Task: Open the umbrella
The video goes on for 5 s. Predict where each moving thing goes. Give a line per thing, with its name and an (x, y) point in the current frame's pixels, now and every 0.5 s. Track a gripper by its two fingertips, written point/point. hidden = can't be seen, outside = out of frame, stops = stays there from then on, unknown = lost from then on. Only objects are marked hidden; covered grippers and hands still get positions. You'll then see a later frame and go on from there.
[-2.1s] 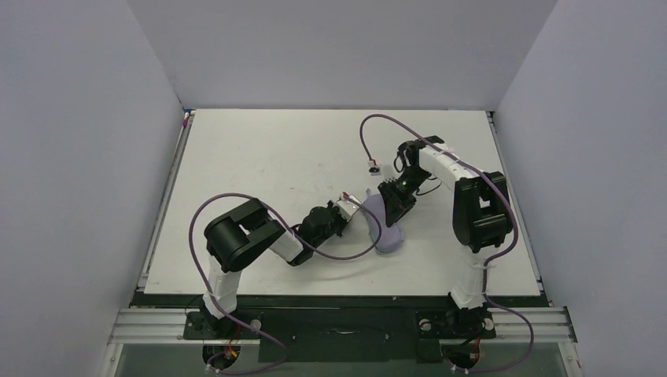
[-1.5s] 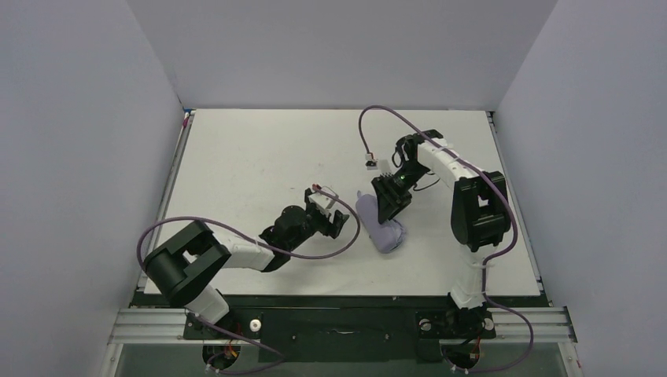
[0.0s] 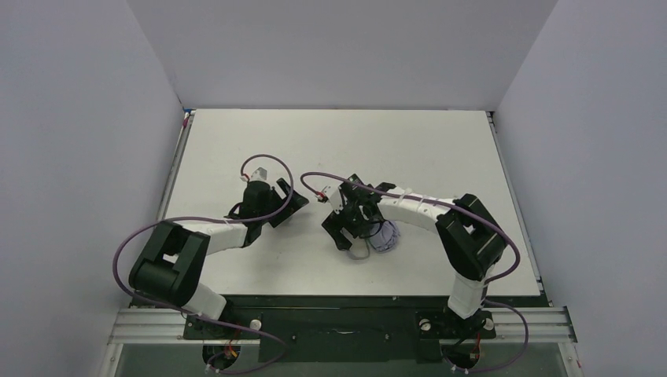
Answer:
lavender folding umbrella: (380, 223) (380, 223) (380, 223) (388, 217) (416, 200) (454, 174) (454, 140) (418, 141) (379, 145) (343, 150) (347, 170)
lavender zippered umbrella case: (371, 226) (371, 226) (371, 226) (379, 220) (407, 202) (445, 185) stops
robot's left gripper: (291, 213)/(307, 201) (287, 210)/(305, 200) (286, 204)/(307, 194) (271, 189)/(297, 186) (263, 189)/(290, 191) (267, 180)/(294, 186) (266, 166)/(293, 174) (276, 148)/(300, 163) (300, 143)/(316, 157) (311, 140)/(322, 155) (310, 128)/(321, 139)
robot's right gripper: (340, 247)/(354, 228) (339, 211)/(354, 195) (371, 213)/(392, 200) (369, 229)/(385, 221) (412, 204)/(422, 201) (451, 188)/(461, 184) (447, 144)/(457, 142) (377, 132)/(384, 129) (336, 142)/(341, 139) (334, 155)/(338, 148) (336, 177)/(340, 169)

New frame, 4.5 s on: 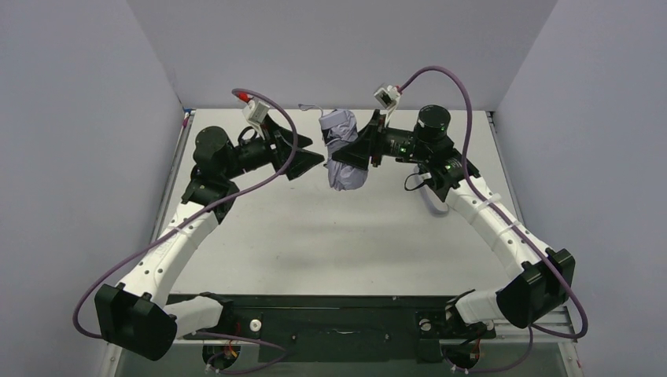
lavender folding umbrella: (343, 149) (347, 170) (345, 172) (345, 176) (345, 180) (358, 191) (362, 202) (355, 209) (351, 214) (355, 221) (356, 224)
robot's left gripper: (312, 141)/(323, 156) (309, 128)/(320, 140) (311, 126)/(321, 129) (311, 127)/(312, 127) (270, 102)/(271, 101) (252, 102)/(280, 117) (314, 157)/(315, 195) (314, 168)/(307, 203) (315, 182)/(305, 210) (301, 176)/(296, 188) (273, 164)/(269, 174)
robot's right gripper: (334, 154)/(338, 147) (337, 176)/(341, 168) (335, 179)/(339, 170) (335, 182)/(341, 172) (343, 193)/(348, 183) (355, 202)/(360, 193) (359, 214)/(364, 207) (352, 221)/(356, 213) (349, 223)/(352, 216) (354, 233)/(357, 225) (357, 232)/(360, 223)

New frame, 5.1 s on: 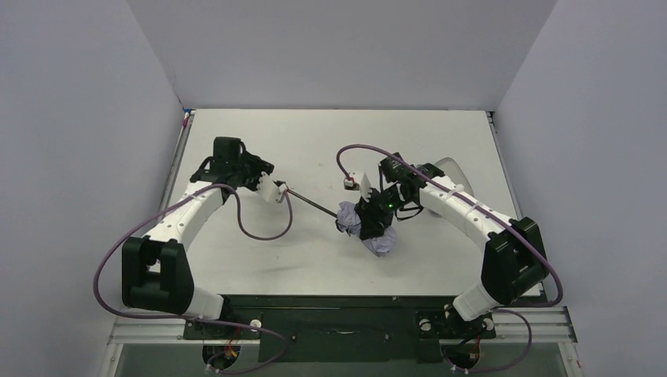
lavender folding umbrella: (356, 224) (356, 216) (363, 219) (353, 197) (346, 171) (343, 161) (340, 153) (339, 152) (337, 147) (338, 149) (341, 151)
robot's left gripper: (258, 158)/(255, 168) (254, 147)/(251, 156) (269, 132)/(261, 155) (305, 162)/(289, 189) (304, 161)/(303, 199) (311, 133)/(328, 142) (330, 136)/(343, 141) (336, 135)/(338, 135) (334, 129)/(335, 130) (336, 131)/(337, 131) (338, 133)/(340, 134)
robot's right gripper: (362, 237)/(364, 228) (365, 231)/(367, 221) (370, 234)/(372, 225) (358, 227)/(361, 220) (346, 189)/(351, 184) (335, 166)/(340, 161) (332, 168)/(339, 163) (343, 174)/(357, 162) (354, 162)/(363, 154) (351, 161)/(354, 158) (355, 165)/(362, 161)

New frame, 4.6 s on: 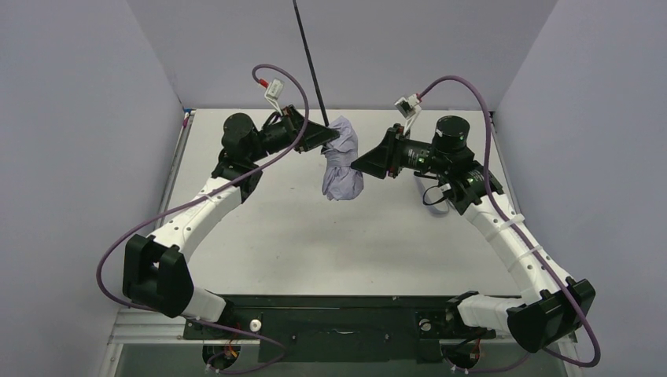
lavender folding umbrella: (339, 149) (342, 152) (343, 151) (337, 152) (337, 154) (343, 155) (348, 156) (354, 159) (362, 163) (367, 163) (368, 166)
robot's left gripper: (337, 132)/(338, 132) (340, 136)/(343, 136) (343, 135)/(346, 135) (343, 136)/(348, 136) (340, 131)/(346, 131) (329, 127)/(334, 127) (339, 124)/(343, 125) (354, 141)/(357, 146) (346, 146)/(353, 156) (281, 136)/(305, 154) (308, 164)/(320, 200)
robot's right gripper: (352, 163)/(356, 160) (353, 164)/(360, 160) (352, 165)/(357, 162) (351, 168)/(352, 167) (333, 157)/(334, 156) (336, 174)/(348, 159) (363, 126)/(379, 115) (344, 115)/(357, 105) (343, 118)/(345, 117) (353, 120)/(356, 118) (355, 122)/(358, 119)

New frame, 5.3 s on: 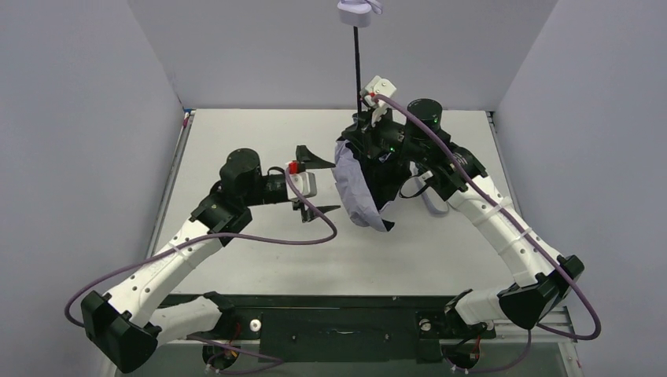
lavender folding umbrella: (368, 168) (363, 175) (363, 178) (362, 171) (360, 175) (356, 183) (354, 182) (356, 183) (349, 189) (343, 194) (338, 199)
robot's left gripper: (335, 166)/(340, 205) (329, 186)/(329, 188) (300, 198)/(304, 210) (302, 141)/(323, 163) (269, 131)/(292, 151) (315, 144)/(333, 171) (285, 166)/(287, 167) (264, 174)/(273, 180) (292, 140)/(307, 161) (336, 185)/(339, 196) (337, 172)/(345, 183)
robot's right gripper: (343, 132)/(346, 129) (340, 148)/(341, 145) (348, 143)/(349, 140) (337, 154)/(338, 150) (341, 153)/(342, 150) (335, 154)/(336, 151) (340, 149)/(341, 145) (347, 145)/(348, 142) (334, 145)/(336, 142) (333, 154)/(335, 151) (333, 153)/(335, 151)

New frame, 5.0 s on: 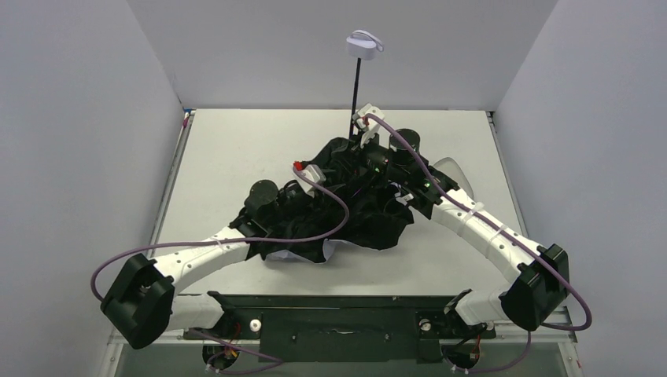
lavender folding umbrella: (338, 199) (338, 199) (338, 200) (337, 200) (336, 200) (332, 203) (334, 207) (335, 212) (337, 215) stops
robot's left gripper: (336, 172)/(345, 183) (345, 172)/(350, 177) (344, 181)/(348, 185) (343, 179)/(348, 184) (336, 185)/(345, 194) (320, 172)/(334, 195) (349, 195)/(352, 204) (347, 203)/(350, 221) (317, 170)/(324, 178) (325, 163)/(331, 170) (333, 167)/(338, 175)
robot's right gripper: (333, 153)/(335, 151) (332, 151)/(334, 149) (331, 156)/(333, 155) (331, 151)/(334, 149) (332, 146)/(334, 144) (333, 145)/(336, 143) (329, 151)/(331, 150) (318, 147)/(321, 145) stops

